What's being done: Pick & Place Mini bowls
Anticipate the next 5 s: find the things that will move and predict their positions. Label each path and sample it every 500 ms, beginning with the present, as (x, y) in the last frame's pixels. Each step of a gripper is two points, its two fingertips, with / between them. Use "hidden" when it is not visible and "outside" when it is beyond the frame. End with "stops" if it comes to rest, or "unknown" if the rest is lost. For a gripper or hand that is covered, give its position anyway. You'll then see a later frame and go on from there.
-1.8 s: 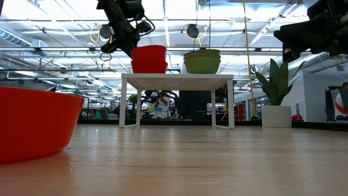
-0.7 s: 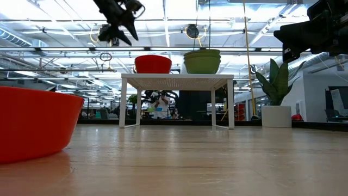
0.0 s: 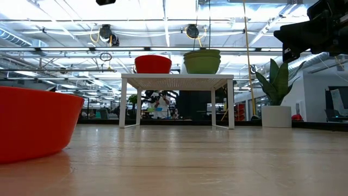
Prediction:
red mini bowl: (30, 124) (30, 124) (30, 124) (30, 124) (30, 124) (30, 124) (32, 123) (36, 122) (42, 121) (53, 120) (70, 121)
robot's left gripper: (131, 1)/outside outside (103, 17)/(93, 3) (60, 77)/(48, 75) (28, 78)/(18, 72) (24, 104)/(13, 101) (47, 106)/(42, 103) (38, 130)/(35, 131) (25, 117)/(36, 122) (34, 117)/(44, 121) (65, 125)/(74, 126)

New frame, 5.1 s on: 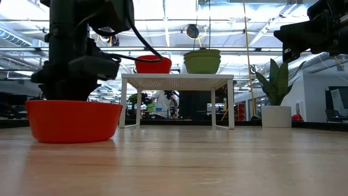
red mini bowl: (74, 121) (75, 121) (75, 121) (76, 121) (79, 121) (81, 121) (84, 121) (87, 121) stops
robot's left gripper: (66, 125)/(73, 126) (81, 125)/(84, 126) (73, 127)/(75, 126) (79, 126)/(81, 126) (79, 126)/(81, 126) (81, 125)/(82, 125) (83, 125)/(83, 125) stops

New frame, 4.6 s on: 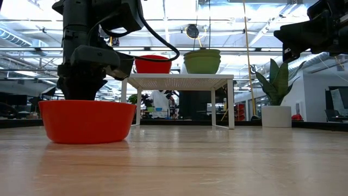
red mini bowl: (88, 121) (88, 121) (89, 121) (90, 121) (90, 121) (94, 115) (114, 85) (135, 16) hidden hidden (153, 44)
robot's left gripper: (84, 126)/(84, 126) (84, 126)/(86, 126) (85, 125)/(86, 125) (84, 126)/(86, 126) (84, 126)/(86, 126) (82, 126)/(84, 125) (96, 112)/(97, 112) (131, 21)/(131, 20) outside (136, 26)/(136, 25) (140, 56)/(141, 56)

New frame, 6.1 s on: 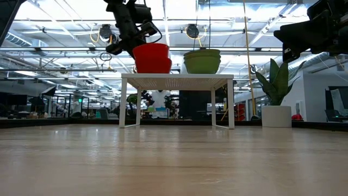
red mini bowl: (153, 63) (156, 63) (162, 63) stops
red mini bowl: (153, 66) (156, 66) (161, 66) stops
red mini bowl: (151, 53) (156, 59) (162, 60) stops
robot's left gripper: (137, 63)/(137, 63) (139, 62)/(145, 58) (142, 53)/(149, 46) outside outside (59, 4)/outside (93, 43)/(91, 36) (94, 64)/(94, 59) stops

